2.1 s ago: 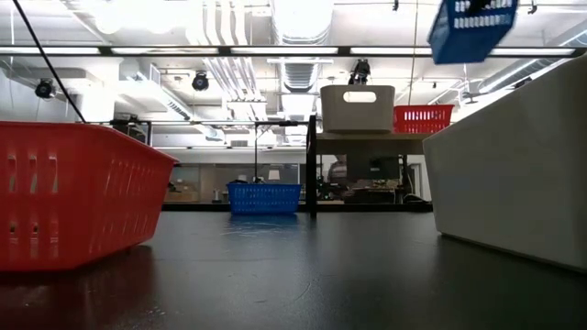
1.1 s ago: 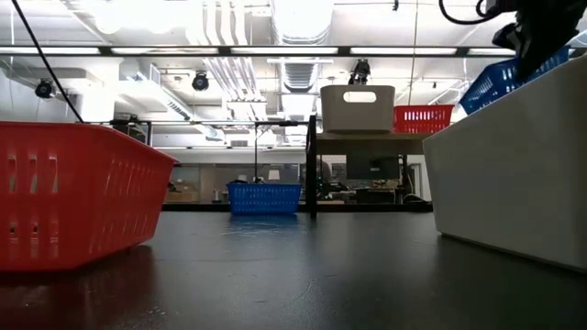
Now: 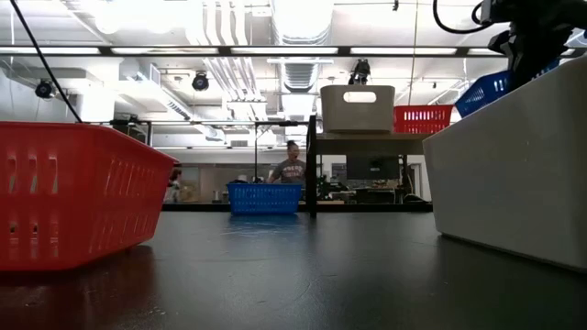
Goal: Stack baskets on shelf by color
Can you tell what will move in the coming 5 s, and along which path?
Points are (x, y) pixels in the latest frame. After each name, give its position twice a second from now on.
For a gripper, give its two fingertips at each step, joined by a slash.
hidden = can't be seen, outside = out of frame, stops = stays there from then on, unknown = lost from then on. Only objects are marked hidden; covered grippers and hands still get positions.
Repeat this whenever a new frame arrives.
blue slotted basket: (510, 98) (508, 98) (499, 114) (497, 111) (495, 116) (495, 117) (495, 117) (493, 119) stops
right gripper: (508, 94)/(514, 91) (504, 95)/(510, 92) (493, 96)/(505, 93) (488, 87)/(497, 88) (479, 71)/(485, 72) (501, 88)/(505, 88) (495, 101)/(500, 101) (487, 93)/(492, 93) (489, 96)/(494, 97) (485, 103)/(490, 104) (438, 72)/(442, 73)

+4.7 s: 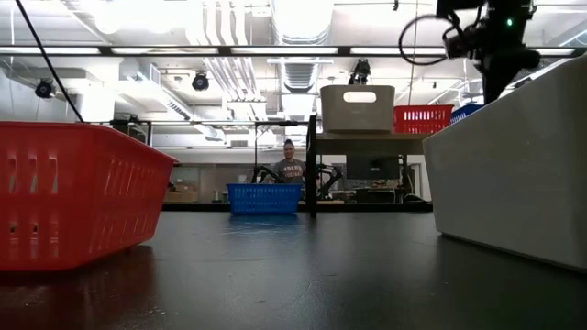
small white bin with handles: (50, 191) (50, 191) (50, 191) (50, 191) (50, 191) (50, 191) (61, 158) (72, 125) (98, 90) (215, 16) (307, 2)
left gripper: outside (206, 23)/(201, 21) (129, 52)/(115, 46) (52, 81)/(28, 72) (20, 114)/(6, 106) (0, 147)/(0, 142) (31, 114)/(32, 110) (62, 81)/(64, 78) (105, 42)/(108, 39) outside outside
right gripper: (483, 106)/(488, 106) (408, 49)/(412, 50) (397, 48)/(401, 51) (386, 48)/(389, 52) (385, 52)/(388, 57) (386, 58)/(389, 62) (393, 64)/(396, 68) (400, 70)/(403, 74) (409, 73)/(413, 78) (415, 73)/(419, 78) (418, 78)/(422, 83)

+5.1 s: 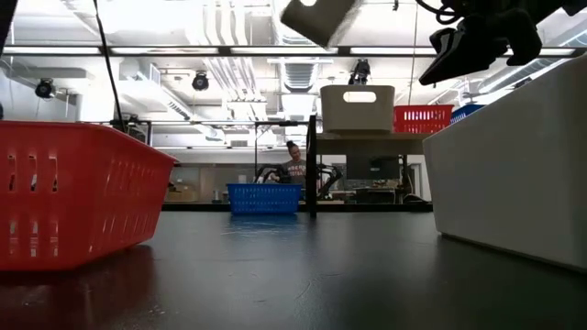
small white bin with handles: (324, 3) (337, 42) (342, 32) (316, 25) (269, 30) (240, 51) (239, 100) (239, 148) (247, 181) (249, 187) (249, 187)
left gripper: outside (340, 24)/(342, 20) (341, 9)/(343, 7) outside outside outside outside (244, 122)/(248, 118) (247, 121)/(252, 117) (235, 79)/(240, 75) (223, 47)/(227, 43)
right gripper: (419, 80)/(423, 84) (419, 80)/(423, 84) (419, 80)/(422, 84) (418, 80)/(422, 84) (418, 79)/(421, 84) (417, 76)/(421, 80) (418, 68)/(422, 73) (418, 61)/(422, 66) (404, 56)/(407, 61) (350, 61)/(354, 65) (299, 93)/(304, 98)

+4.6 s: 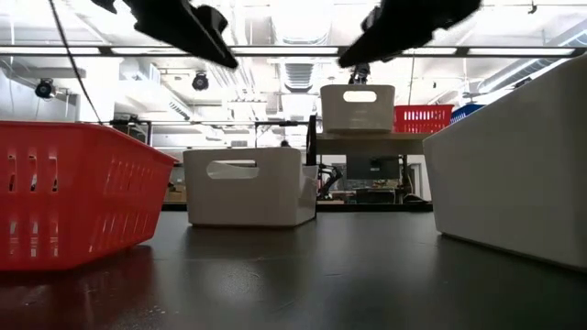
small white bin with handles: (249, 187) (249, 187) (249, 187) (263, 154) (286, 99) (308, 44) (310, 0) (341, 20) (357, 50) (361, 64) (361, 72)
left gripper: (232, 69)/(237, 64) (220, 42)/(224, 37) (208, 15)/(212, 11) (204, 3)/(207, 0) (204, 3)/(207, 0) (204, 2)/(207, 0) (204, 2)/(207, 0) (205, 2)/(209, 0) (208, 5)/(211, 1) stops
right gripper: (338, 62)/(342, 67) (289, 101)/(294, 105) (241, 139)/(246, 144) outside outside outside outside (360, 0)/(363, 0) (360, 25)/(364, 28) (362, 39)/(366, 42) (361, 47)/(365, 50)

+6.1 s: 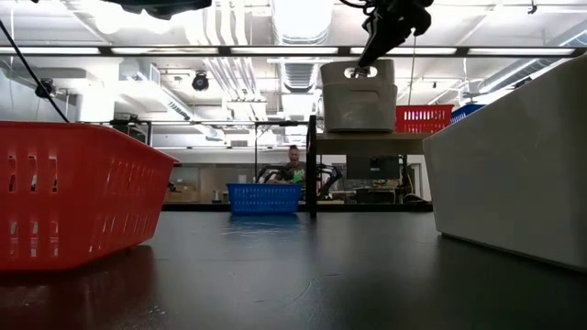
left gripper: (208, 6)/(212, 3) (208, 6)/(212, 2) (207, 2)/(211, 0) (206, 0)/(210, 0) (207, 0)/(211, 0) (238, 7)/(240, 3) (257, 39)/(252, 19) (254, 34)/(250, 20) (255, 110)/(258, 106) (260, 172)/(264, 168) (259, 186)/(263, 181)
right gripper: (357, 64)/(361, 68) (359, 58)/(363, 60) (374, 39)/(379, 42) (373, 82)/(378, 85) (371, 76)/(375, 79) (360, 90)/(363, 93) (349, 81)/(357, 82) (386, 11)/(390, 17) (427, 0)/(432, 4) outside (427, 5)/(434, 14)

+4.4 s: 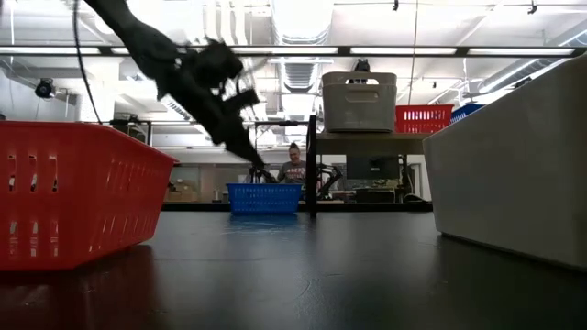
blue slotted basket: (264, 199) (264, 199) (262, 197) (236, 155) (229, 71) (243, 51) (260, 49) (270, 49) (279, 48) (284, 41) (343, 15)
left gripper: (260, 169)/(264, 165) (260, 185)/(264, 181) (256, 188)/(260, 184) (223, 135)/(227, 132) (192, 41)/(196, 35) (200, 17)/(204, 11) (216, 13)/(220, 6) (225, 12)/(228, 6) (231, 13)/(234, 6) (230, 10)/(219, 20) outside
right gripper: outside (427, 5)/(434, 14) (427, 6)/(434, 15) (414, 3)/(432, 21) outside outside (335, 23)/(338, 5) (330, 21)/(331, 6) (328, 13)/(328, 6) (325, 13)/(325, 6) outside

